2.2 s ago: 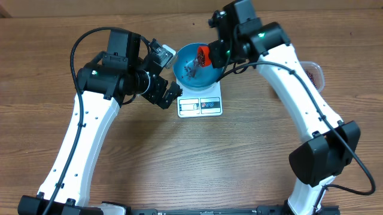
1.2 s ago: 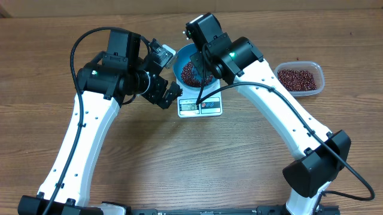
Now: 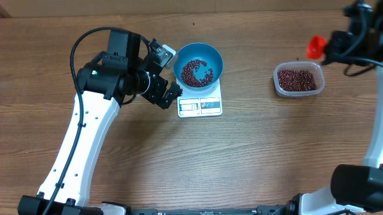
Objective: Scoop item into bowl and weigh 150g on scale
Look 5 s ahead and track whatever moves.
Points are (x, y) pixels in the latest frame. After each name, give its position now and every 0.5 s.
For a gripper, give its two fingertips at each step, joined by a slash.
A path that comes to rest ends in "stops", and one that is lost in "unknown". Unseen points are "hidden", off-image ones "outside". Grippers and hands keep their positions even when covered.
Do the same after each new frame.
red scoop with blue handle: (318, 48) (312, 78) (303, 79) (294, 81) (293, 81) (309, 78) (306, 66) (271, 62) (234, 52) (213, 49) (207, 48)
robot's right gripper: (330, 53)/(330, 53) (321, 77)/(321, 77) (308, 81)/(308, 81) (299, 84)/(299, 84) (302, 84)/(302, 84) (325, 83)/(325, 83) (323, 74)/(323, 74) (289, 68)/(289, 68) (249, 55)/(249, 55) (225, 49)/(225, 49) (215, 57)/(215, 57)

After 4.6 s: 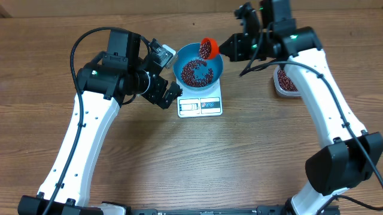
red scoop with blue handle: (211, 49) (206, 48) (212, 47) (219, 46) (250, 47) (306, 57) (308, 76) (304, 80) (294, 81) (298, 80) (302, 76)
robot's right gripper: (222, 51)/(222, 51) (214, 57)/(214, 57) (214, 57)/(214, 57) (215, 57)/(215, 57) (260, 44)/(260, 44) (319, 65)/(319, 65) (315, 78)/(315, 78) (311, 81)/(311, 81) (296, 82)/(296, 82) (305, 80)/(305, 80) (320, 80)/(320, 80)

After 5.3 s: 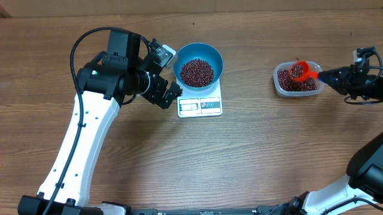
red scoop with blue handle: (303, 72) (274, 67) (245, 63) (219, 66) (211, 65) (209, 53) (220, 47) (234, 43) (262, 44) (316, 60) (304, 77)
robot's right gripper: (319, 76)/(319, 76) (298, 68)/(298, 68) (262, 65)/(262, 65) (234, 64)/(234, 64) (220, 68)/(220, 68) (217, 58)/(217, 58) (214, 56)/(214, 56) (219, 57)/(219, 57) (284, 44)/(284, 44) (326, 63)/(326, 63) (313, 76)/(313, 76)

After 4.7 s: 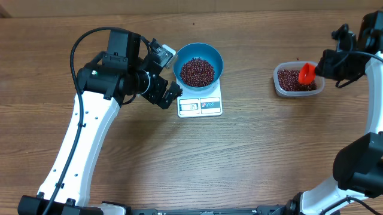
red scoop with blue handle: (308, 73) (302, 79) (300, 78) (297, 78) (295, 77) (299, 75) (300, 70) (287, 67) (246, 64) (227, 62) (209, 61)
robot's right gripper: (317, 73)/(317, 73) (311, 80)/(311, 80) (299, 80)/(299, 80) (297, 79)/(297, 79) (309, 79)/(309, 79) (320, 78)/(320, 78) (319, 75)/(319, 75) (303, 72)/(303, 72) (263, 65)/(263, 65) (239, 62)/(239, 62) (222, 59)/(222, 59)

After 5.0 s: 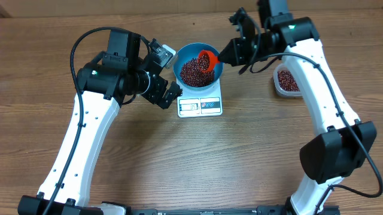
red scoop with blue handle: (209, 61) (205, 51) hidden hidden (225, 39) (292, 39) (314, 58) (302, 78) (297, 79) (293, 80) (300, 81)
robot's right gripper: (222, 59)/(222, 59) (215, 53)/(215, 53) (214, 52)/(214, 52) (215, 52)/(215, 52) (236, 42)/(236, 42) (307, 40)/(307, 40) (325, 60)/(325, 60) (311, 77)/(311, 77) (304, 80)/(304, 80) (301, 80)/(301, 80) (314, 74)/(314, 74)

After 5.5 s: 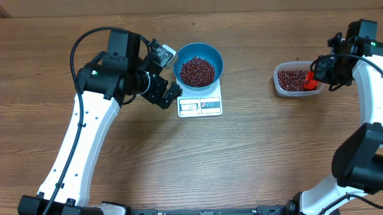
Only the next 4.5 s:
red scoop with blue handle: (311, 81) (305, 82) (296, 81) (289, 79) (293, 77) (305, 75) (299, 71) (273, 66) (232, 54) (211, 57)
robot's right gripper: (318, 78)/(318, 78) (312, 82)/(312, 82) (301, 81)/(301, 81) (295, 79)/(295, 79) (304, 77)/(304, 77) (322, 76)/(322, 76) (318, 75)/(318, 75) (290, 73)/(290, 73) (249, 55)/(249, 55) (221, 59)/(221, 59)

